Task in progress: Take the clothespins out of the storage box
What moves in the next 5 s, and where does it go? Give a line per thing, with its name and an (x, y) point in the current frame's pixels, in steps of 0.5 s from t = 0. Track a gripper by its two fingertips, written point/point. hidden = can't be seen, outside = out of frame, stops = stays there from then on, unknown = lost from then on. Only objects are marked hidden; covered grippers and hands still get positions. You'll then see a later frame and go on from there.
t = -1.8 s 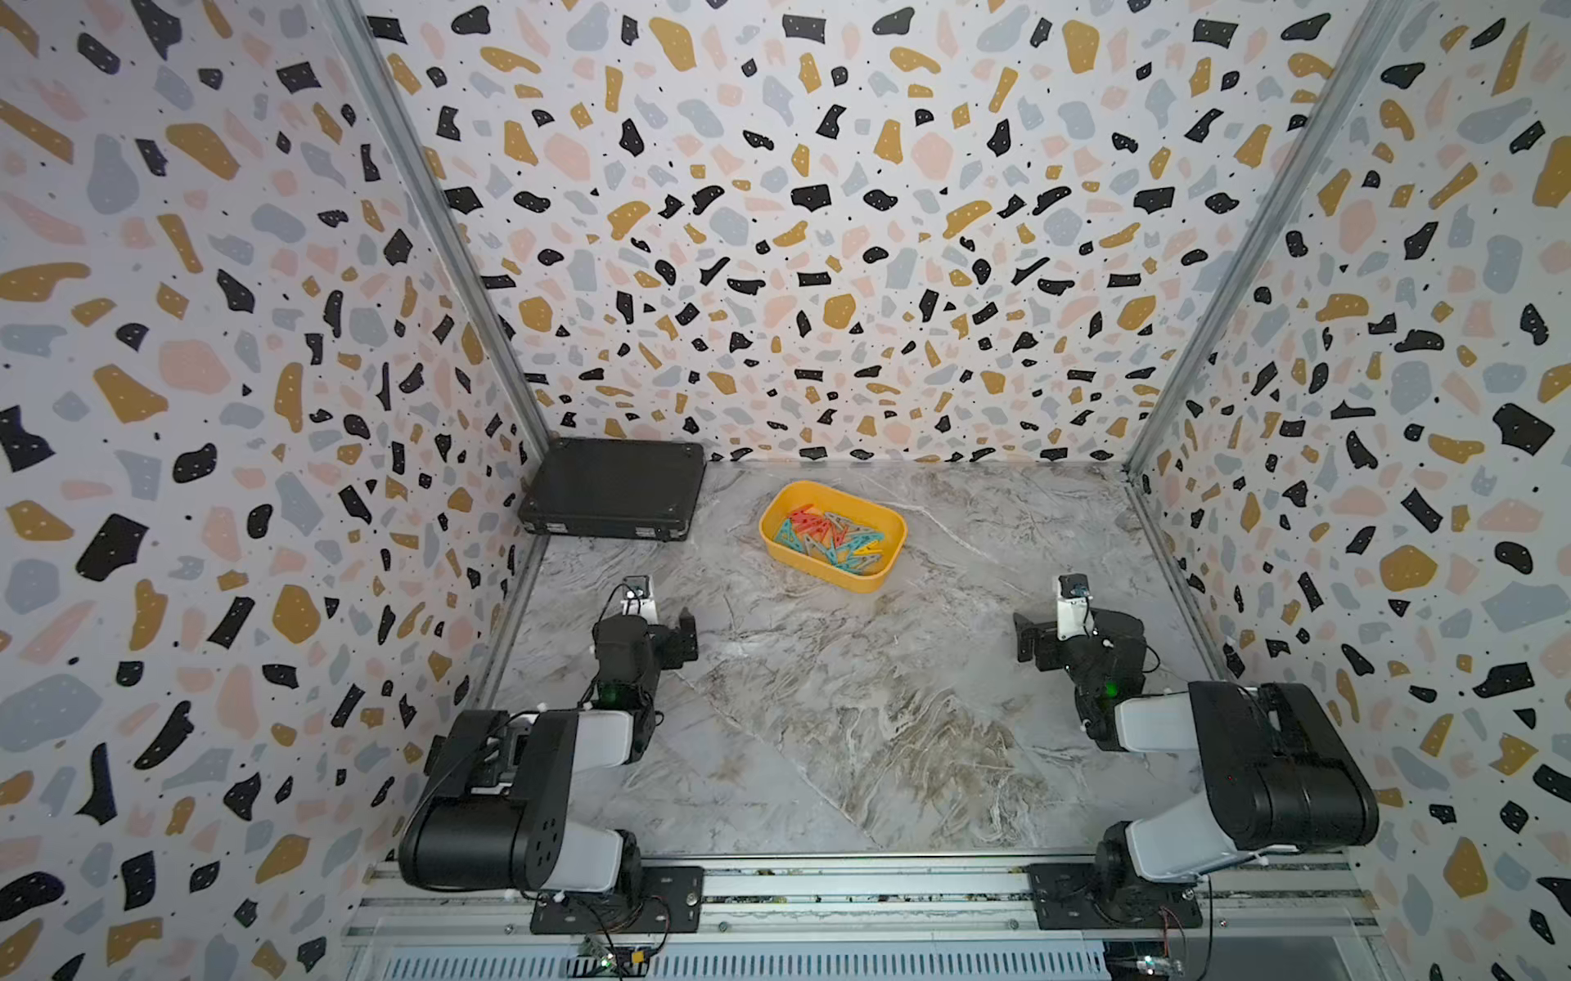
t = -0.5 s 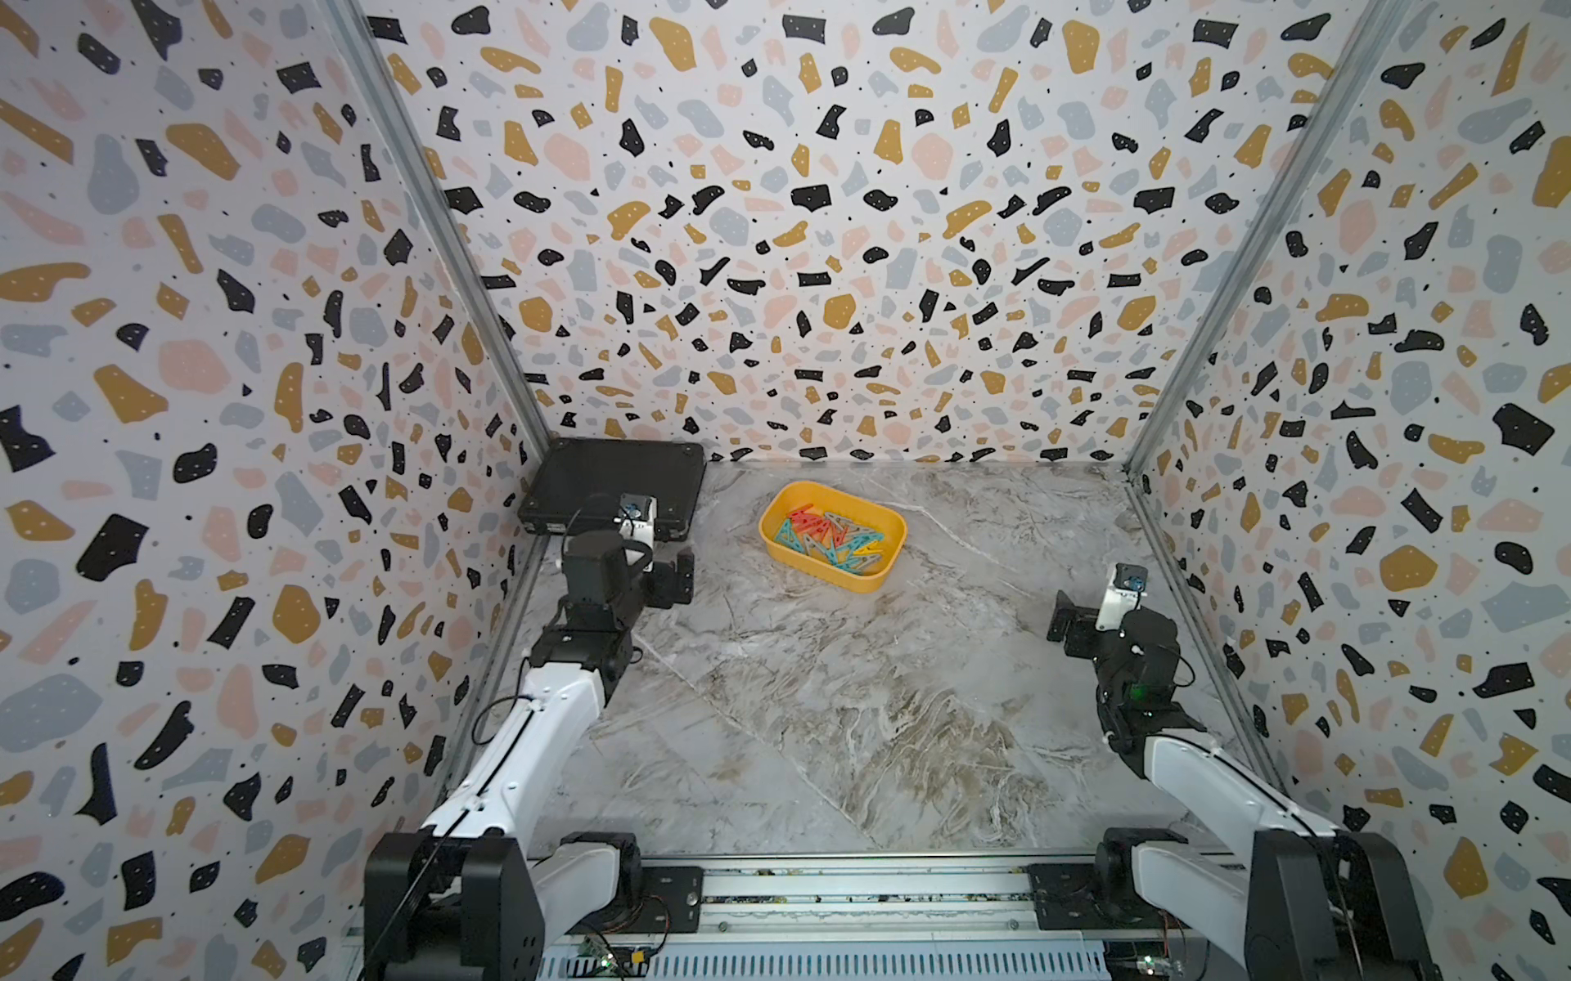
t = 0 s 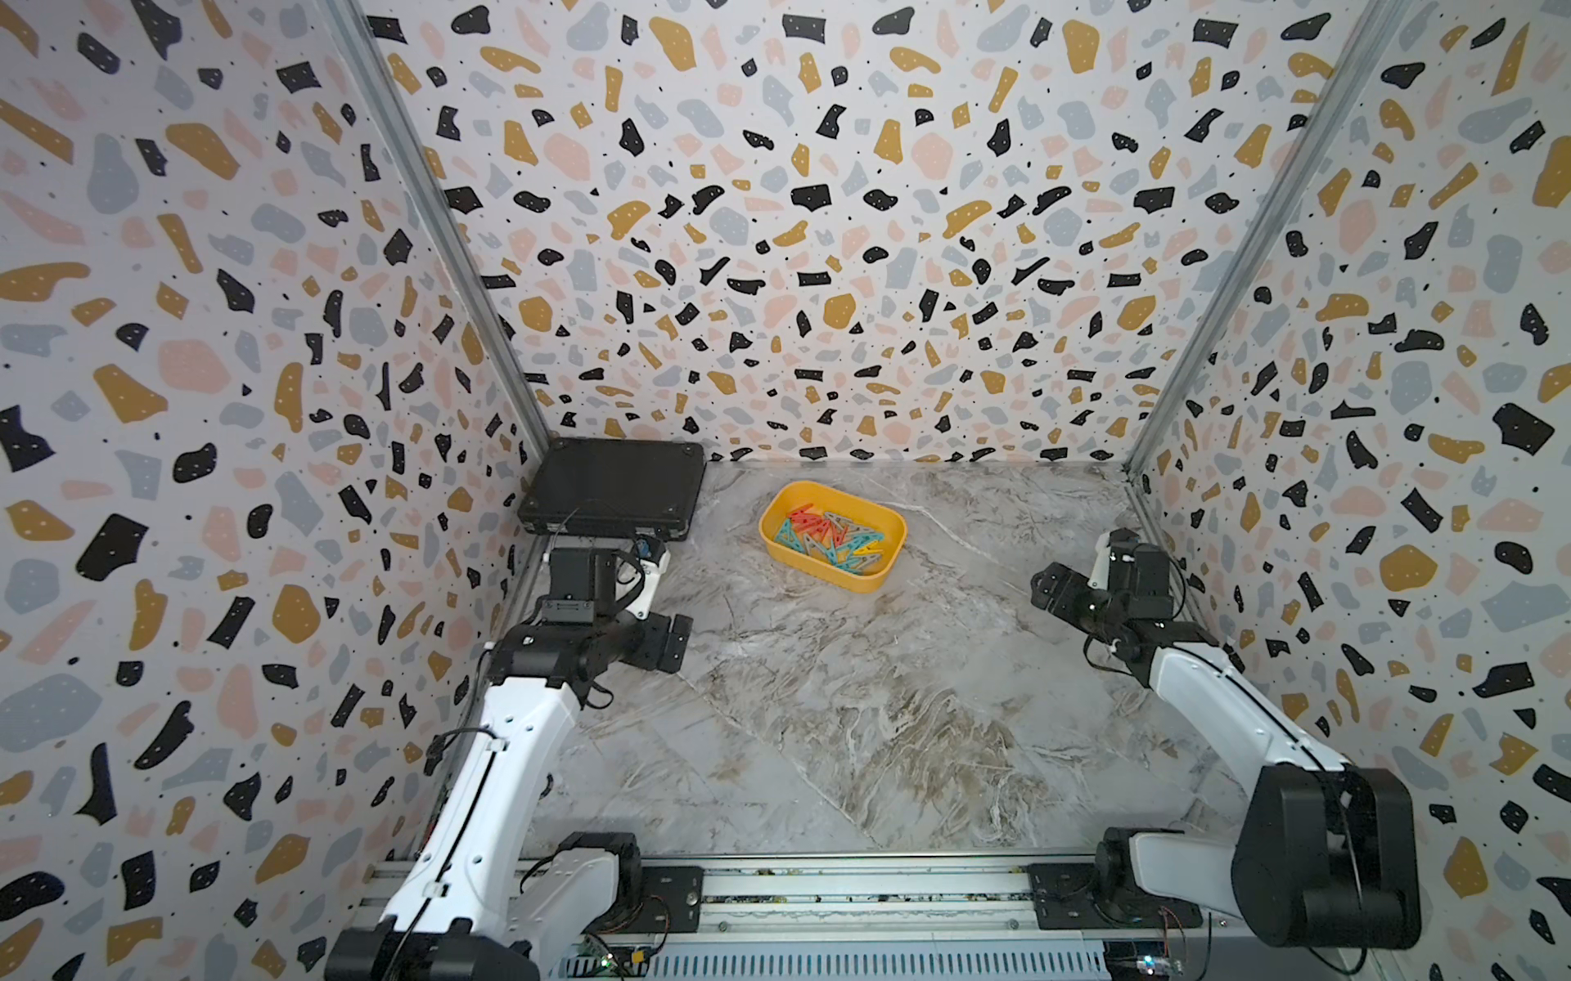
yellow storage box: (832, 532) (832, 532) (832, 532) (832, 532) (832, 536) (832, 544) (850, 580) (853, 687) (830, 740) (814, 746) (813, 746)
yellow clothespin: (849, 532) (849, 532) (849, 532) (849, 532) (848, 535) (845, 542) (864, 579) (866, 684) (843, 735) (826, 741) (825, 741)
blue clothespin: (862, 537) (862, 537) (862, 537) (862, 537) (861, 538) (860, 541) (877, 576) (878, 678) (855, 726) (838, 731) (837, 731)
red clothespin: (822, 530) (822, 530) (822, 530) (822, 530) (820, 534) (814, 544) (835, 589) (840, 702) (819, 753) (804, 758) (803, 758)
grey clothespin: (813, 515) (813, 515) (813, 515) (813, 515) (811, 518) (809, 525) (824, 568) (817, 682) (791, 734) (773, 738) (771, 738)
robot's left gripper: (623, 611)/(689, 632) (642, 628)/(704, 645) (637, 633)/(700, 646) (625, 632)/(691, 643) (631, 632)/(695, 643) (633, 632)/(697, 643) (634, 633)/(698, 644) (647, 636)/(708, 650) (668, 643)/(723, 661) stops
robot's right gripper: (1032, 579)/(1077, 604) (936, 584)/(969, 597) (904, 574)/(936, 584) (894, 566)/(923, 577) (883, 548)/(909, 559) (889, 554)/(901, 558) (914, 578)/(918, 578) (923, 673)/(927, 673) (901, 708)/(904, 707) (873, 706)/(892, 700) (868, 717)/(888, 706)

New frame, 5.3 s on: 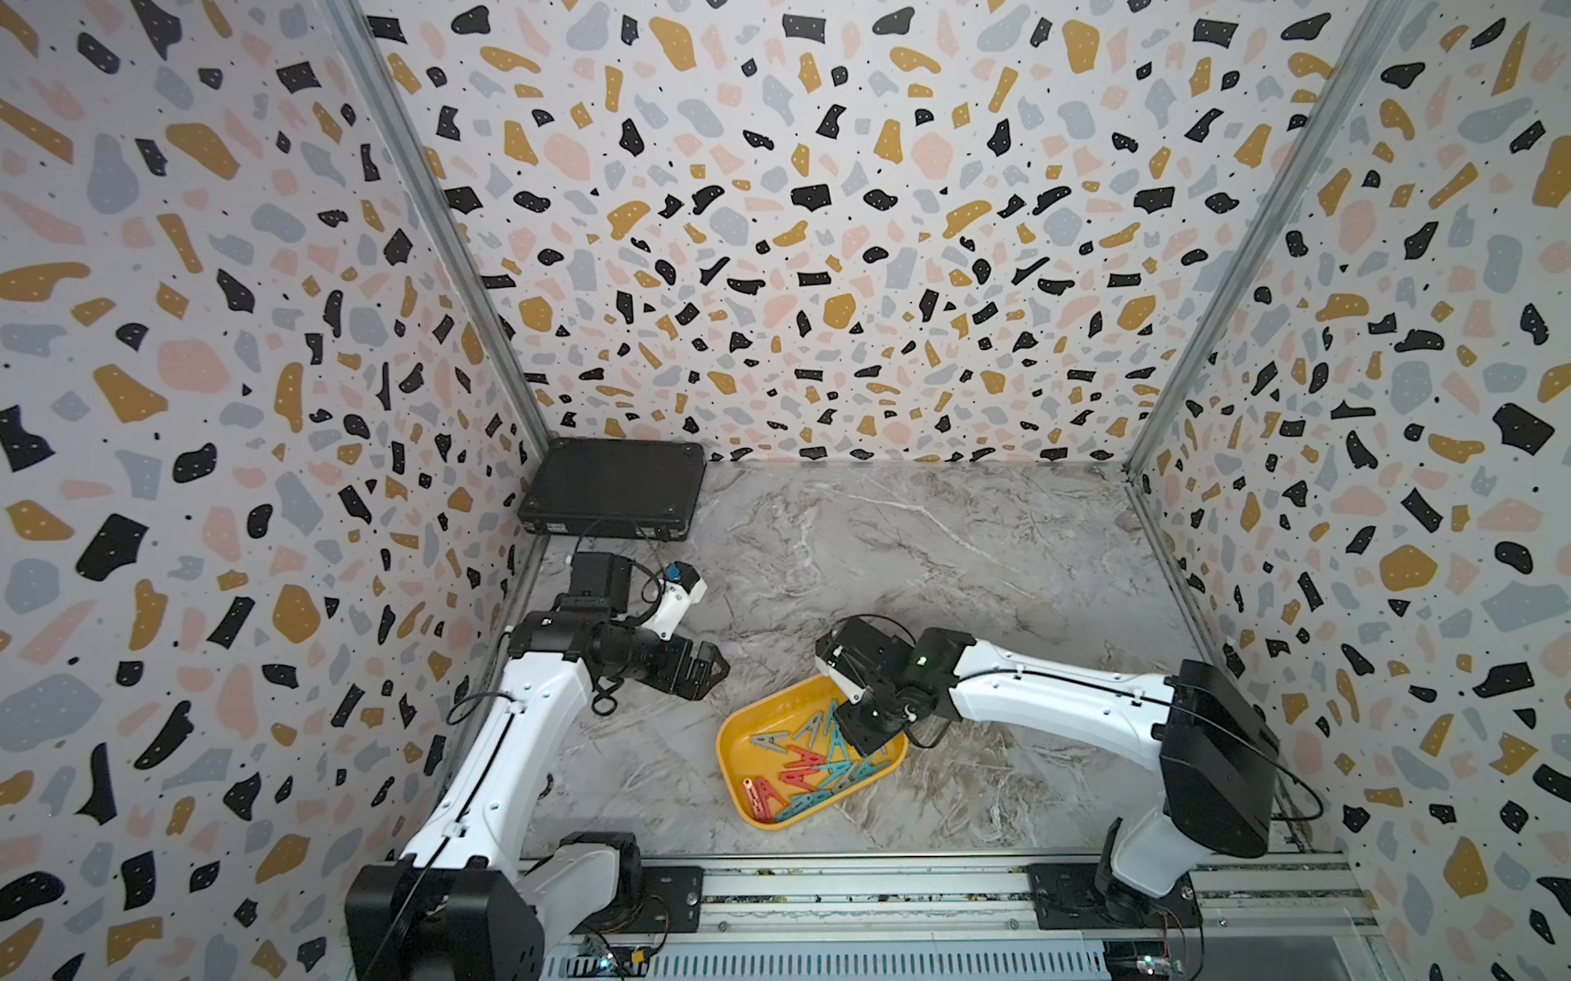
yellow clothespin: (825, 741) (825, 741) (825, 741) (825, 741) (825, 741) (830, 740) (840, 738) (892, 678) (955, 603) (955, 567) (952, 559)
robot's right gripper: (846, 737)/(863, 724) (843, 732)/(856, 723) (838, 726)/(851, 716) (834, 722)/(848, 712) (836, 720)/(849, 710) (845, 725)/(852, 720) (847, 713)/(850, 711) (850, 673)/(853, 671) (943, 584)/(946, 583) (945, 554)/(948, 554) (938, 548)/(947, 547)

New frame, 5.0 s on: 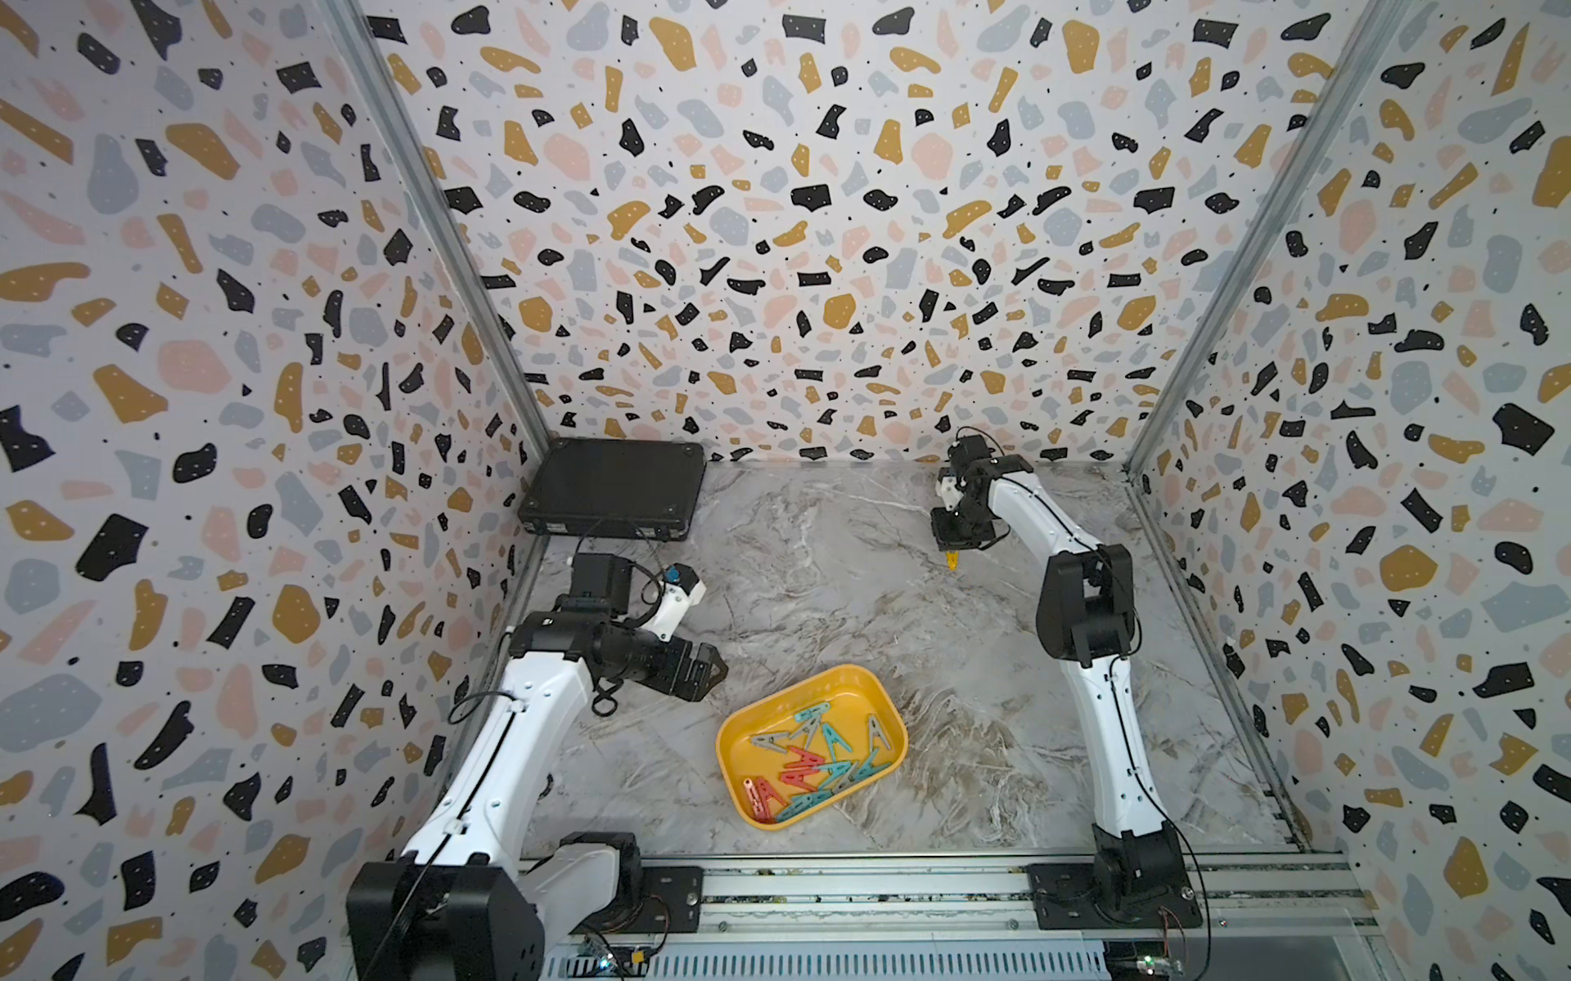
robot's right gripper: (938, 548)/(947, 547) (934, 527)/(953, 527) (931, 571)/(951, 567) (879, 715)/(897, 702) (839, 749)/(860, 730) (825, 748)/(847, 729) (820, 748)/(841, 729) (827, 735)/(837, 726) (828, 696)/(838, 688) (917, 633)/(928, 629) (986, 604)/(997, 604)

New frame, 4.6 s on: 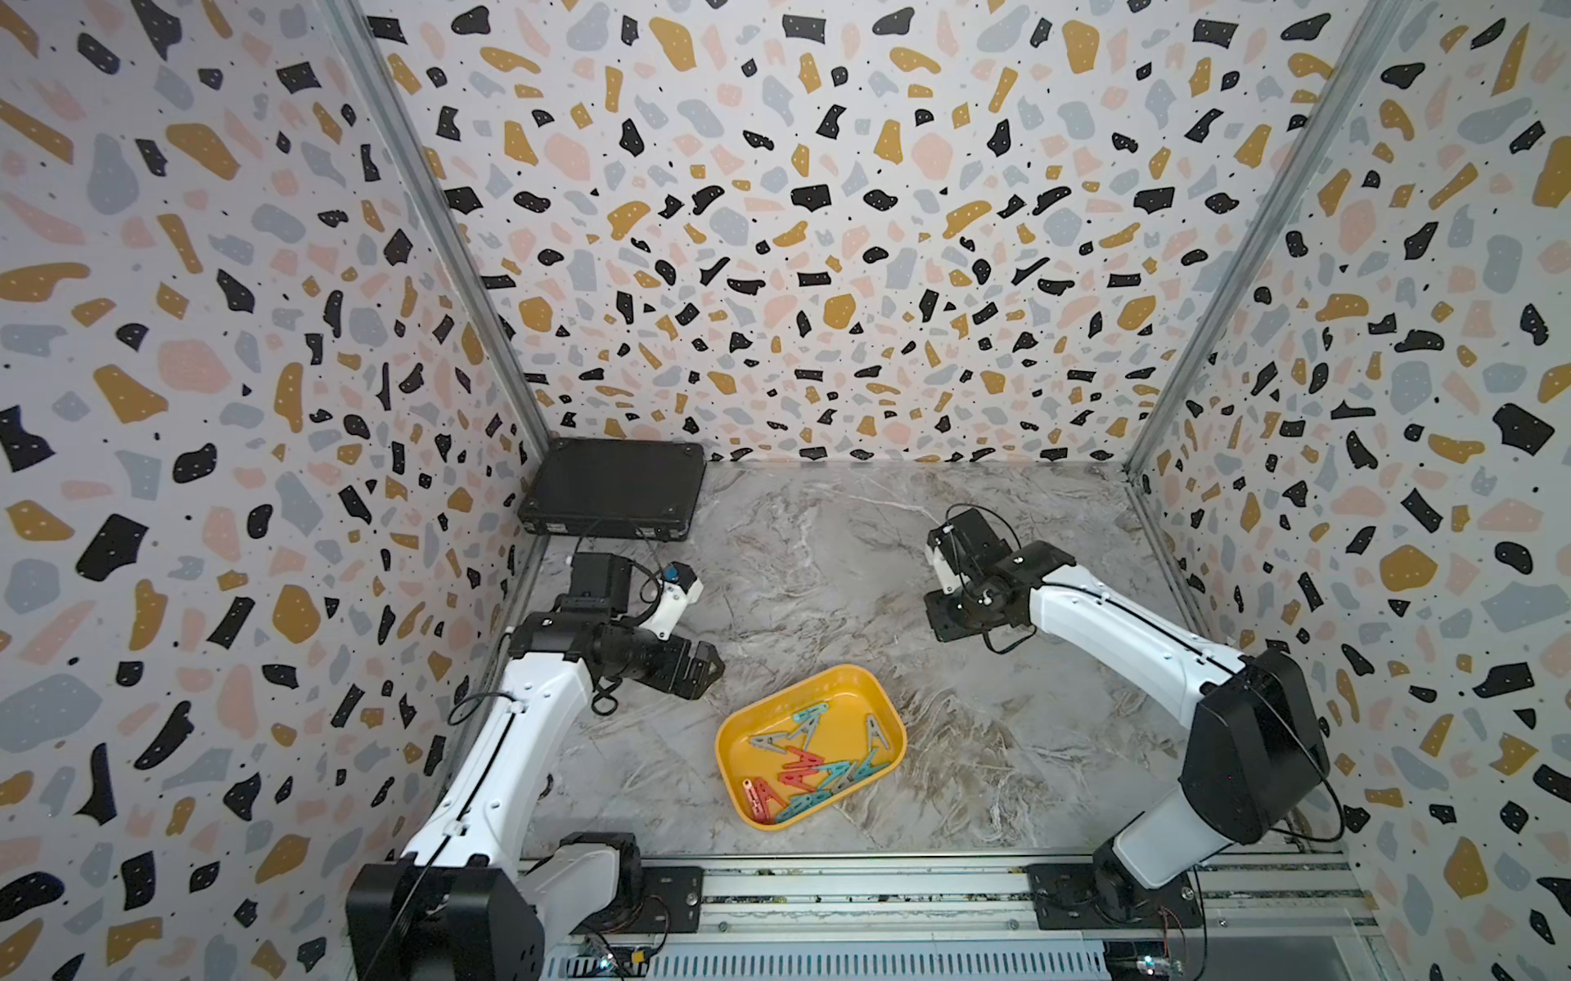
robot's right gripper: (937, 624)/(948, 622) (986, 591)/(996, 591) (979, 556)/(989, 557) (973, 557)/(992, 558) (988, 522)/(1012, 525) (914, 665)/(937, 657) (835, 743)/(857, 728) (800, 778)/(820, 757) (796, 768)/(815, 747) (804, 760)/(816, 747) (809, 751)/(818, 740)

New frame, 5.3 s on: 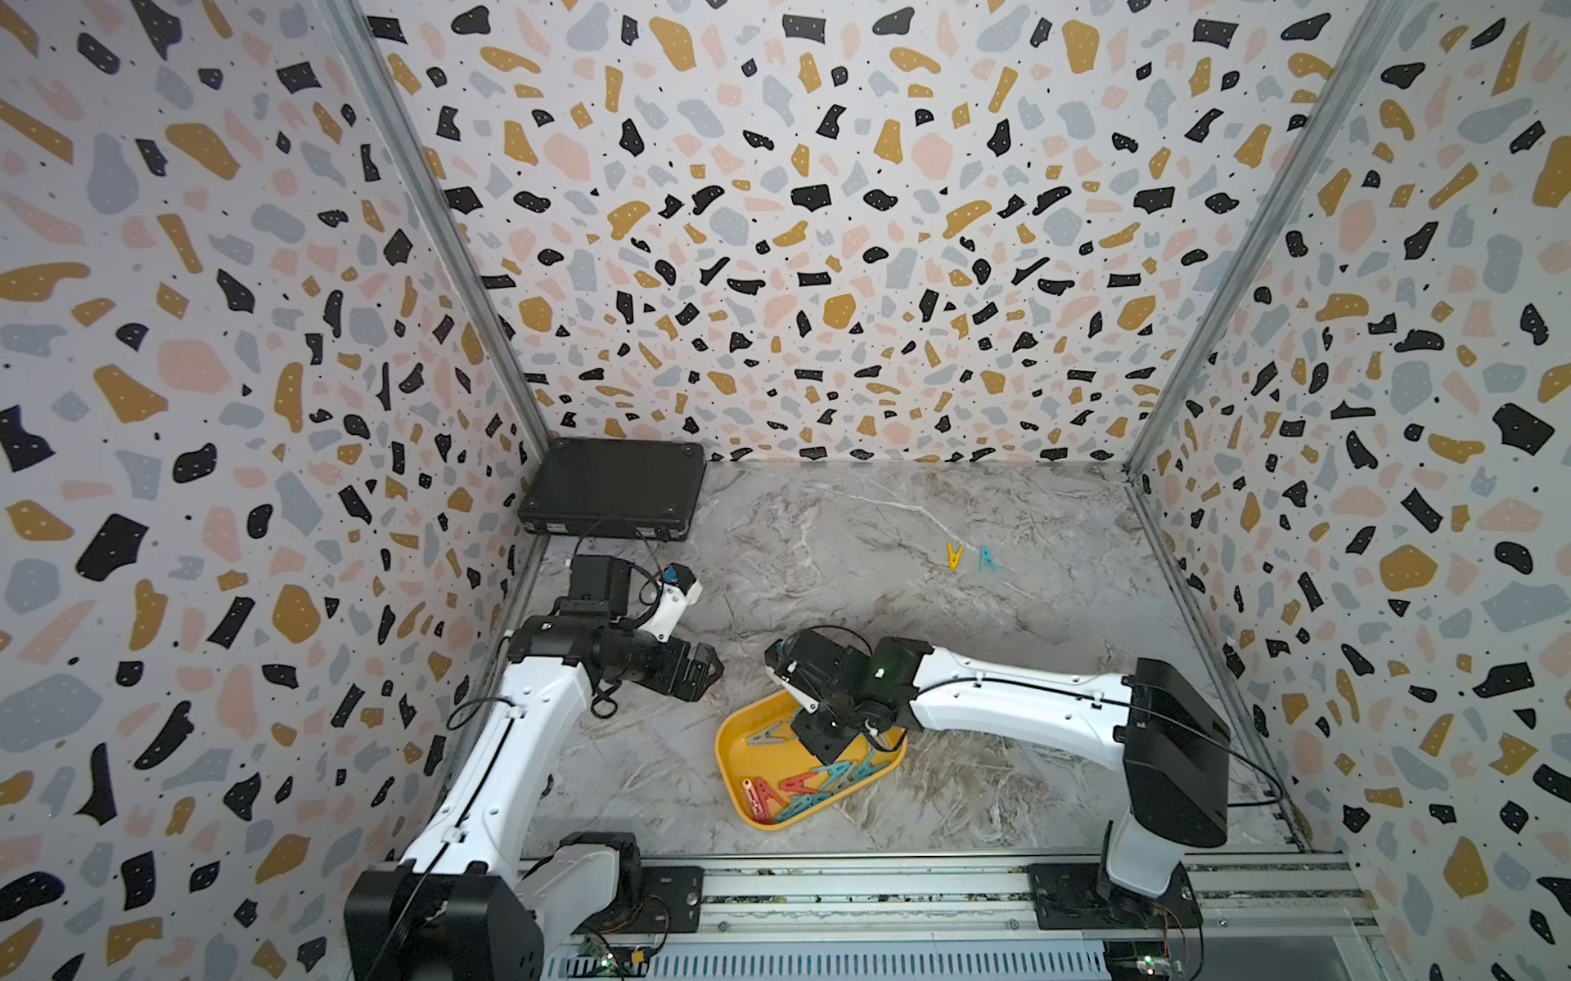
robot's right gripper: (809, 734)/(819, 723) (876, 666)/(888, 660) (977, 625)/(990, 625) (1014, 568)/(1025, 569) (1011, 560)/(1024, 561) (1007, 561)/(1022, 562) (1003, 561)/(1023, 563) (1014, 536)/(1037, 539) (1006, 564)/(1031, 567) (896, 674)/(917, 663) (812, 756)/(830, 738)

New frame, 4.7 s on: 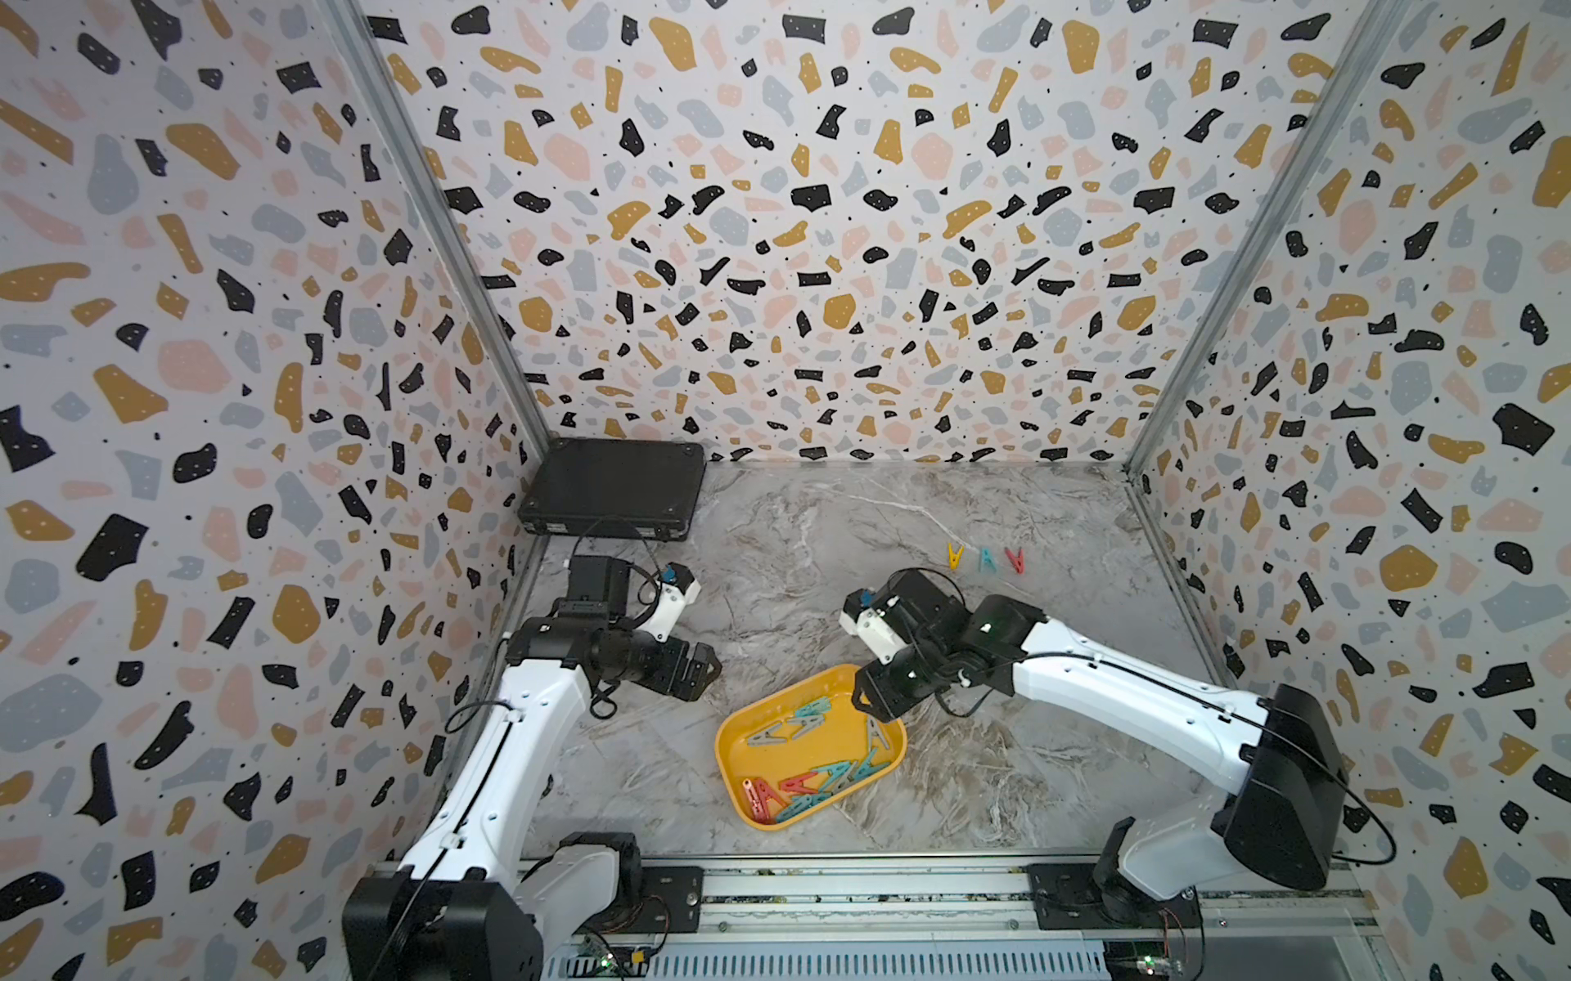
robot's left gripper: (663, 649)/(718, 670) (648, 647)/(707, 666) (620, 647)/(684, 660) (611, 649)/(676, 657) (611, 649)/(676, 657) (613, 649)/(677, 658) (615, 649)/(679, 658) (615, 649)/(679, 658) (615, 649)/(679, 658) (615, 649)/(679, 658) (630, 649)/(691, 659)
robot's right gripper: (853, 705)/(875, 692) (795, 763)/(808, 744) (771, 761)/(780, 741) (769, 760)/(777, 741) (771, 762)/(778, 747) (771, 756)/(779, 737) (773, 752)/(781, 729) (767, 750)/(774, 725) (765, 747)/(771, 730) (780, 744)/(781, 740) (802, 693)/(804, 690)

